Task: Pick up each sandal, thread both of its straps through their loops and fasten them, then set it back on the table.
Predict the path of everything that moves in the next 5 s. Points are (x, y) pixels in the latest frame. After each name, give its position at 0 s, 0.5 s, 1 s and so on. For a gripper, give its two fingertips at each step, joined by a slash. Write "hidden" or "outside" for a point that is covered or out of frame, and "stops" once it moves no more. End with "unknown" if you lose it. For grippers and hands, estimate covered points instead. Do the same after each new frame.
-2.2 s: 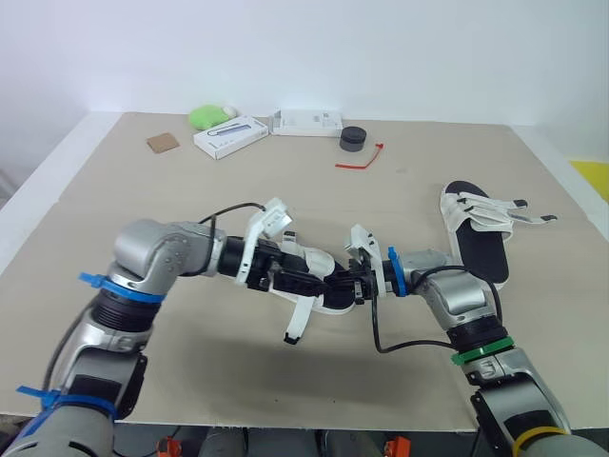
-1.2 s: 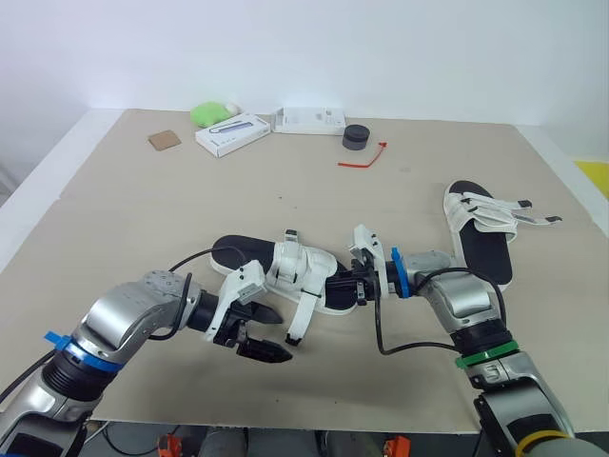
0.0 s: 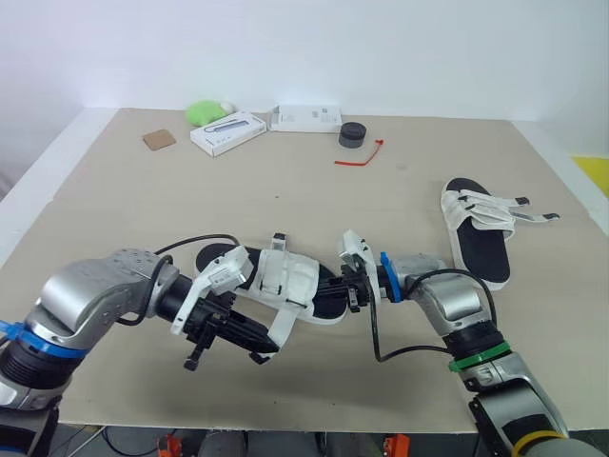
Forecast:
white sandal with black insole: (272, 283) (273, 286) (273, 289) (265, 284) (251, 264) (253, 266) (255, 268) (252, 269) (241, 272) (238, 272) (233, 275)
left gripper: (280, 349)/(278, 346) (300, 303)/(298, 299) (316, 264)/(314, 260) (306, 248)/(304, 244) (289, 210)/(286, 205) (294, 220)/(291, 215) (299, 230)/(296, 226) (251, 270)/(245, 262) (235, 269)/(229, 259) stops
right gripper: (313, 288)/(315, 294) (318, 283)/(320, 289) (322, 279)/(324, 285) (317, 283)/(318, 288) (314, 289)/(314, 291) (317, 265)/(318, 268) (321, 242)/(322, 245) (331, 233)/(325, 253) (303, 244)/(299, 267) (303, 235)/(299, 256) (285, 241)/(282, 261)

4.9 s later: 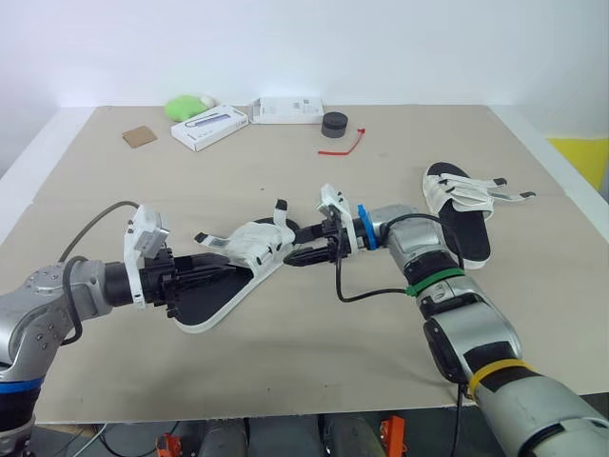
white sandal with black insole: (237, 273) (216, 284) (239, 277) (266, 272) (274, 273) (275, 272) (275, 272) (274, 273) (272, 274) (268, 274) (265, 275)
left gripper: (236, 268)/(230, 259) (228, 262)/(223, 252) (231, 255)/(225, 245) (253, 245)/(247, 236) (286, 238)/(281, 229) (299, 238)/(294, 229) (305, 238)/(301, 229) (309, 238)/(305, 231) (323, 243)/(318, 238) (325, 233)/(323, 230) (341, 248)/(339, 243)
right gripper: (287, 238)/(283, 261) (276, 253)/(278, 262) (298, 256)/(300, 265) (324, 271)/(324, 279) (337, 280)/(335, 292) (352, 262)/(346, 283) (349, 257)/(345, 275) (336, 262)/(337, 268) (330, 265)/(332, 271) (327, 266)/(329, 272) (325, 267)/(327, 272)

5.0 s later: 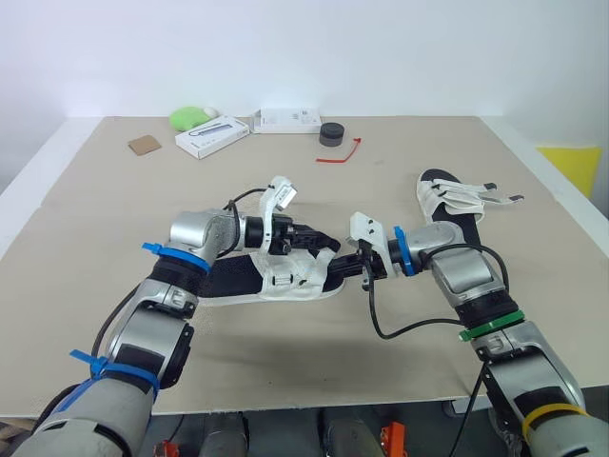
white sandal with black insole: (265, 275) (264, 275) (263, 274) (262, 263) (264, 263) (265, 265) (267, 268) (264, 268) stops
left gripper: (341, 248)/(339, 243) (343, 249)/(342, 245) (334, 214)/(334, 210) (294, 230)/(293, 227) (298, 228)/(297, 224) (299, 225)/(298, 221) (311, 227)/(310, 224) (298, 223)/(296, 220) (297, 216)/(295, 213) (297, 209)/(295, 207) (296, 203)/(294, 200)
right gripper: (325, 267)/(327, 272) (324, 268)/(326, 273) (319, 268)/(321, 274) (313, 268)/(315, 274) (314, 269)/(316, 275) (315, 270)/(317, 276) stops

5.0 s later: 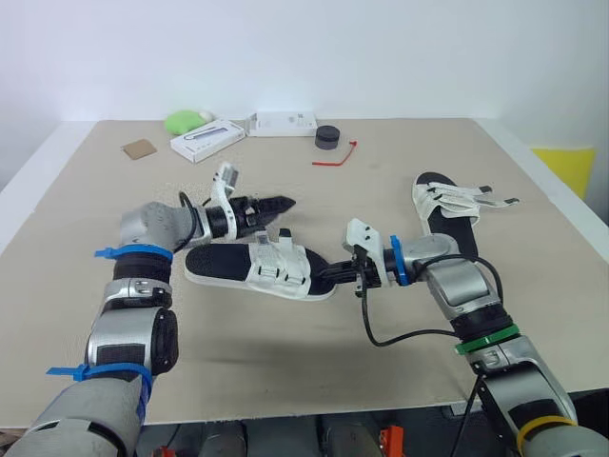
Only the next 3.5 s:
white sandal with black insole: (261, 268) (267, 269) (271, 269) (273, 267) (275, 267) (247, 244) (199, 213) (193, 214)
left gripper: (296, 203)/(294, 200) (274, 243)/(265, 221) (258, 280)/(244, 243) (265, 307)/(250, 268) (278, 296)/(269, 277) (260, 247)/(253, 243) (222, 196)/(206, 193) (223, 193)/(201, 190)
right gripper: (316, 274)/(318, 280) (323, 263)/(325, 268) (334, 254)/(334, 258) (355, 252)/(355, 257) (359, 260)/(359, 265) (352, 266)/(352, 270) stops

